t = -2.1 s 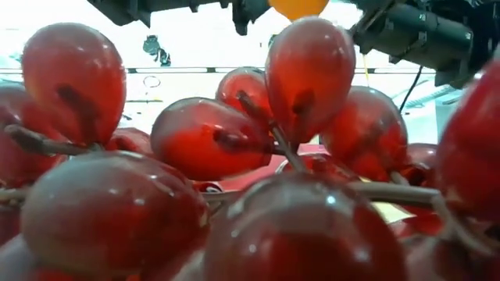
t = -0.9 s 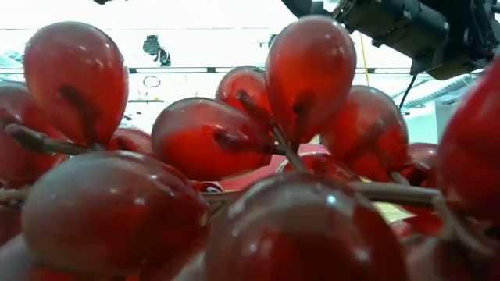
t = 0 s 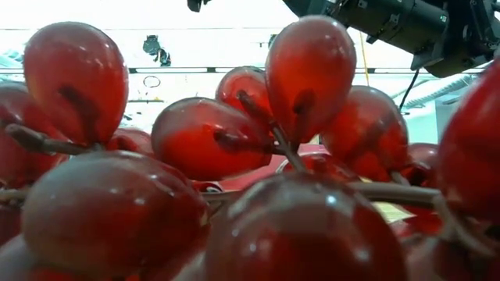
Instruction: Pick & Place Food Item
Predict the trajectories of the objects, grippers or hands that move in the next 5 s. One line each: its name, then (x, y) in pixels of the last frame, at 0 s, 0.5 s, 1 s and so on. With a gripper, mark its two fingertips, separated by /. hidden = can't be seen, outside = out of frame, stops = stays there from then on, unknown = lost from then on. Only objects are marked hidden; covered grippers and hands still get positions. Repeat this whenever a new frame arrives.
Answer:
orange fruit: hidden hidden hidden hidden hidden (267, 0) (271, 0) (266, 5) (256, 13) (249, 18) hidden
robot's left gripper: outside outside outside outside outside outside outside outside outside (247, 56)/(256, 38) (261, 112)/(274, 100)
robot's right gripper: outside outside outside outside/(275, 5) outside/(260, 4) outside/(253, 0) outside outside outside outside/(327, 29) outside/(355, 32)

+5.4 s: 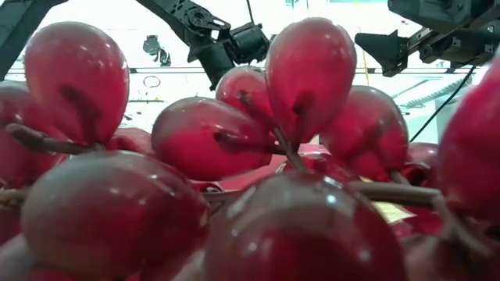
red grape bunch: (250, 172) (250, 172) (250, 172) (250, 172) (250, 172) (251, 172) (256, 172) (262, 172) (287, 173) (325, 176) (325, 176)
yellow pear: hidden hidden hidden hidden hidden hidden hidden (0, 165) (87, 106) (232, 8) (265, 41)
robot's left gripper: (254, 145)/(268, 141) (248, 156)/(264, 155) (247, 158)/(266, 156) (249, 140)/(265, 138) (224, 77)/(236, 58) (144, 13)/outside outside outside (120, 157)/(73, 133) (254, 26)/(259, 7) (292, 96)/(301, 89)
robot's right gripper: (383, 4)/(355, 36) (383, 5)/(355, 37) (383, 6)/(355, 38) (383, 9)/(354, 40) (382, 12)/(354, 42) (382, 11)/(354, 42) (383, 2)/(355, 36) (383, 1)/(355, 35) (383, 3)/(355, 36) (382, 13)/(354, 43) (382, 15)/(354, 44)

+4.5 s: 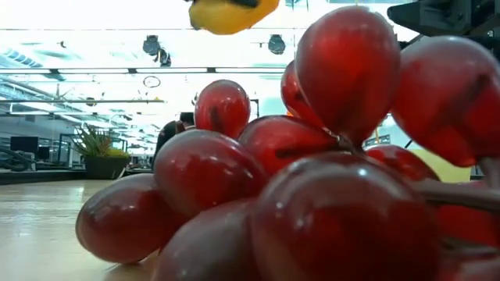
red grape bunch: (325, 176) (325, 176) (325, 176) (325, 176) (325, 176) (325, 176) (325, 176) (325, 176) (344, 201) (333, 142) (323, 83)
yellow pear: (232, 8) (265, 41) hidden hidden hidden hidden hidden hidden hidden hidden hidden
robot's left gripper: (254, 26)/(259, 7) (292, 96)/(301, 89) (281, 152)/(292, 152) (278, 155)/(292, 152) (279, 136)/(294, 127) (207, 90)/(214, 71) (188, 4)/outside outside stops
robot's right gripper: (382, 13)/(354, 43) (382, 15)/(354, 44) (382, 19)/(354, 46) (382, 19)/(354, 46) (382, 13)/(354, 50) (383, 3)/(355, 48) outside outside/(316, 26) (386, 239)/(323, 250) (323, 173)/(313, 185) outside

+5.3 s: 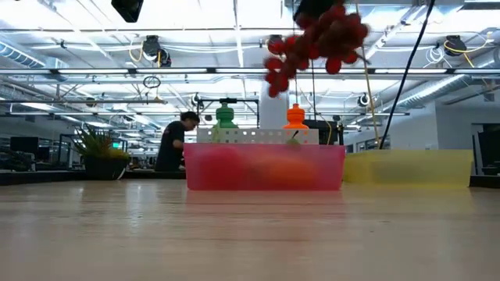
red grape bunch: (316, 47) (310, 96) (304, 145) (299, 153) (293, 152) stops
robot's left gripper: outside outside outside outside outside (167, 14)/outside (148, 64)/(123, 34) (126, 80)/(97, 54) (118, 67)/(84, 39) (119, 63)/(84, 44) (119, 63)/(84, 44)
robot's right gripper: (300, 25)/(300, 25) (289, 97)/(289, 97) (294, 135)/(294, 134) (279, 92)/(283, 86) (281, 61)/(289, 55) outside/(374, 12) (425, 39)/(394, 68) (447, 24)/(408, 52) (427, 75)/(401, 91) stops

